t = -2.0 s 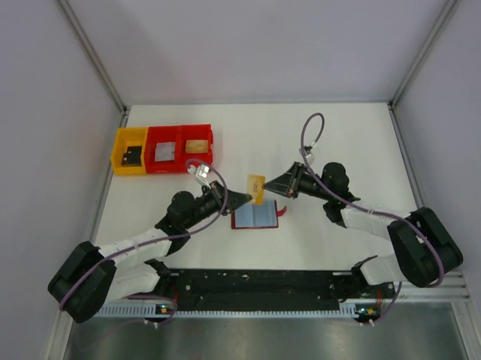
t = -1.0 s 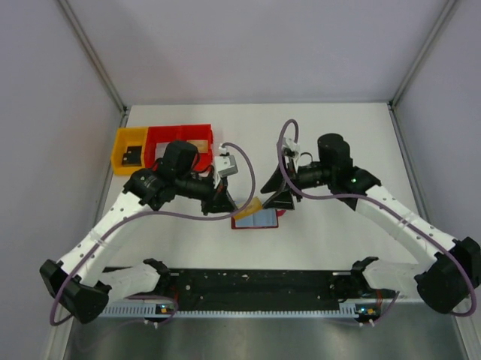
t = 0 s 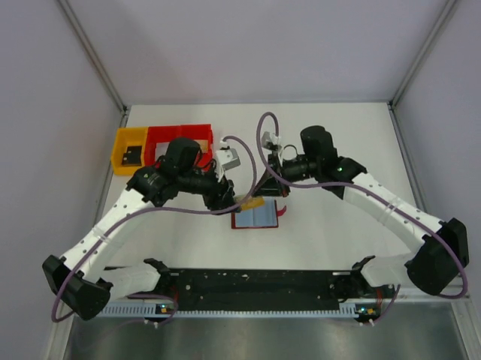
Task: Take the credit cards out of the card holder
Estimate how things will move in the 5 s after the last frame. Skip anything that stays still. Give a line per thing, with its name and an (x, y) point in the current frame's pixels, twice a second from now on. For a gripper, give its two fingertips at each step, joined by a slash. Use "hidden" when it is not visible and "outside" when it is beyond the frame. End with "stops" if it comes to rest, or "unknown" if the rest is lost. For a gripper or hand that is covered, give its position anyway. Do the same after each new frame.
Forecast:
gold credit card: (250, 202) (247, 173) (248, 167) (245, 161) (225, 157) (205, 153) (193, 143) (192, 135) (194, 137) (196, 142) (196, 144)
robot's left gripper: (235, 195)/(240, 210) (232, 182)/(243, 187) (242, 170)/(247, 172) (246, 169)/(248, 169) (246, 167)/(246, 167) (206, 153)/(206, 153) (193, 149)/(193, 149) (191, 132)/(191, 132) (196, 139)/(196, 139) (198, 145)/(201, 139) (192, 146)/(201, 130)
robot's right gripper: (252, 194)/(252, 194) (257, 168)/(257, 168) (260, 161)/(260, 161) (261, 162)/(261, 162) (261, 163)/(261, 164) (279, 169)/(288, 172) (286, 178)/(304, 178) (290, 177)/(309, 177) stops

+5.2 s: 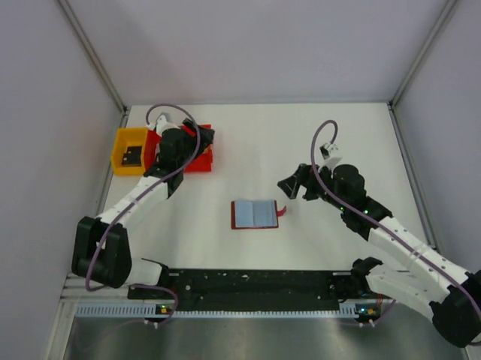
silver credit card: hidden hidden hidden hidden hidden hidden (242, 216) (243, 215) (245, 215) (251, 215) (257, 214)
robot's left gripper: (200, 143)/(212, 130) (242, 189)/(254, 188) (247, 212)/(252, 211) (245, 222)/(249, 221) (247, 223)/(250, 222) (234, 222)/(237, 221) (233, 216)/(236, 215) (237, 215)/(238, 215) stops
robot's right gripper: (280, 182)/(299, 180) (263, 199)/(278, 198) (261, 210)/(273, 210) (260, 211)/(271, 211) (256, 212)/(265, 212) (232, 205)/(240, 205) (241, 206)/(249, 205) (250, 208)/(256, 209) (249, 210)/(253, 210) (253, 211)/(253, 211) (263, 209)/(263, 209)

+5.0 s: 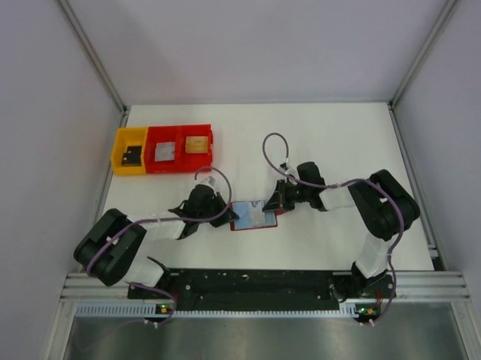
silver credit card: (257, 214) (259, 203) (260, 192) (257, 189) (255, 191) (253, 203) (251, 213) (252, 212) (250, 201) (246, 179) (242, 166)
robot's left gripper: (238, 217)/(238, 217) (231, 212)/(239, 208) (243, 199)/(250, 197) (250, 197)/(252, 197) (250, 198)/(250, 198) (245, 204)/(245, 204) (239, 218)/(239, 218) (238, 220)/(238, 220) (208, 180)/(227, 195) (225, 178)/(235, 181) (237, 173)/(240, 174)
robot's right gripper: (263, 209)/(263, 209) (268, 202)/(268, 202) (267, 188)/(267, 188) (265, 186)/(265, 186) (263, 188)/(267, 187) (270, 195)/(274, 179) (259, 208)/(259, 201) (255, 212)/(255, 212) (259, 188)/(259, 188) (259, 167)/(259, 167) (253, 166)/(253, 166)

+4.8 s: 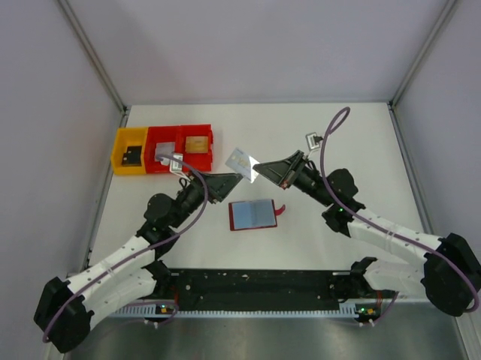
silver credit card: (243, 164) (239, 168) (236, 169) (197, 164) (165, 155) (162, 144) (163, 146) (163, 152) stops
robot's left gripper: (236, 174)/(240, 175) (237, 172)/(239, 173) (236, 172)/(236, 172) (193, 161)/(193, 161) (162, 159)/(162, 159) (161, 139)/(161, 139) (165, 145)/(165, 145) (159, 154)/(166, 141) (159, 153)/(169, 140) (226, 197)/(237, 195) (240, 215)/(250, 214)
robot's right gripper: (254, 165)/(254, 165) (250, 170)/(250, 170) (248, 171)/(248, 171) (264, 172)/(273, 171) (269, 182)/(284, 177) (272, 184)/(288, 179) (272, 186)/(288, 180) (272, 188)/(287, 181) (273, 189)/(289, 184) (266, 197)/(282, 196) (260, 207)/(274, 207)

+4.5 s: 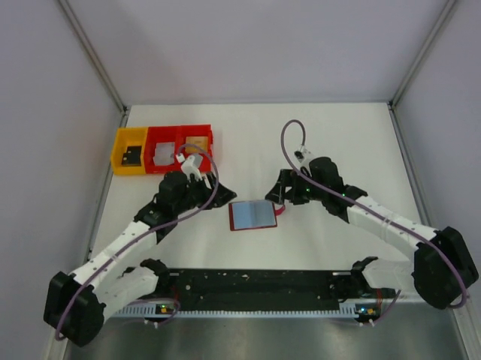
robot's left gripper: (223, 195)/(235, 193) (240, 214)/(250, 213) (242, 220)/(245, 219) (243, 222)/(246, 222) (244, 223)/(247, 222) (244, 223)/(247, 222) (244, 223)/(247, 222) (245, 223)/(248, 223) (238, 224)/(241, 223) (232, 218)/(236, 217) (238, 220)/(242, 220)
robot's right gripper: (267, 197)/(283, 196) (260, 206)/(274, 206) (261, 210)/(272, 210) (262, 212)/(267, 212) (259, 208)/(264, 208) (262, 208)/(269, 208) (261, 209)/(269, 209) (255, 210)/(262, 211) (241, 205)/(247, 205) (244, 203)/(253, 202) (261, 208)/(270, 208)

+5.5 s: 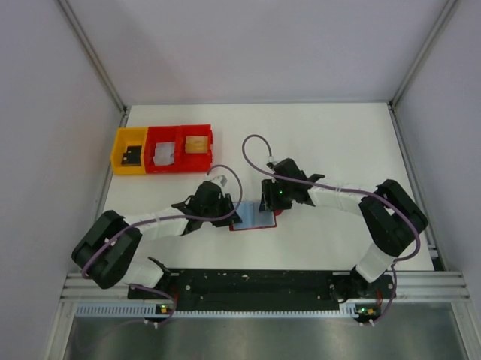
robot's right gripper: (260, 211)/(270, 210) (258, 211)/(266, 210) (249, 211)/(256, 211) (232, 208)/(240, 207) (257, 204)/(268, 203) (260, 209)/(271, 209) (258, 210)/(268, 209) (259, 209)/(269, 208) (258, 210)/(267, 209) (249, 208)/(256, 208) (261, 211)/(268, 210)

